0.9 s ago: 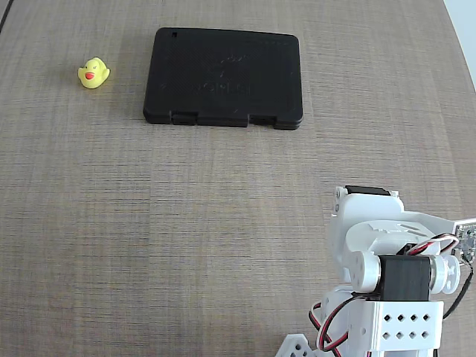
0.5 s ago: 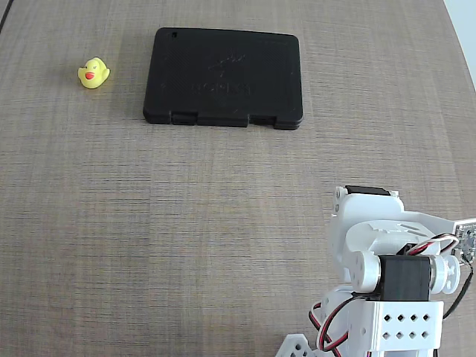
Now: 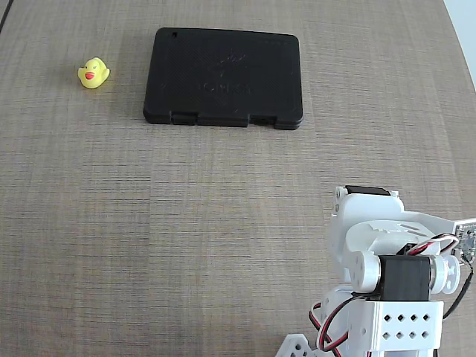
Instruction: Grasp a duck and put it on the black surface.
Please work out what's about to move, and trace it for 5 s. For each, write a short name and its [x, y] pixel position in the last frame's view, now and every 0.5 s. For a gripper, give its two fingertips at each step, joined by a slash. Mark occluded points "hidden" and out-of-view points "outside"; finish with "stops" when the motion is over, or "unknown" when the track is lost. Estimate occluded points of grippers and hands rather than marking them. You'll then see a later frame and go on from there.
yellow rubber duck: [94, 73] [94, 73] [94, 73] [94, 73] [94, 73] [94, 73] [94, 73] [94, 73] [104, 56] [145, 23] [188, 20]
gripper: [340, 208]/[340, 208] [320, 136]/[321, 103] [184, 68]/[168, 24] [87, 79]/[66, 43] [92, 93]/[72, 60] [104, 84]/[87, 51] [103, 84]/[94, 67] [94, 76]/[91, 69] [104, 70]/[100, 64] [138, 4]/outside [220, 36]/[218, 28]

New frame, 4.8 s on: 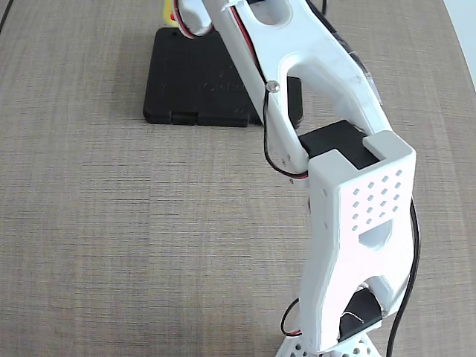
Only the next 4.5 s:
yellow rubber duck: [181, 12] [199, 32] [218, 53] [228, 65] stops
gripper: [190, 15]/[188, 7] [235, 64]/[234, 56] [234, 67]/[232, 59] [234, 68]/[232, 59] [253, 48]/[249, 15] [332, 105]/[333, 92] [329, 168]/[329, 168] [327, 180]/[328, 180] [338, 185]/[338, 185] [338, 185]/[338, 185]

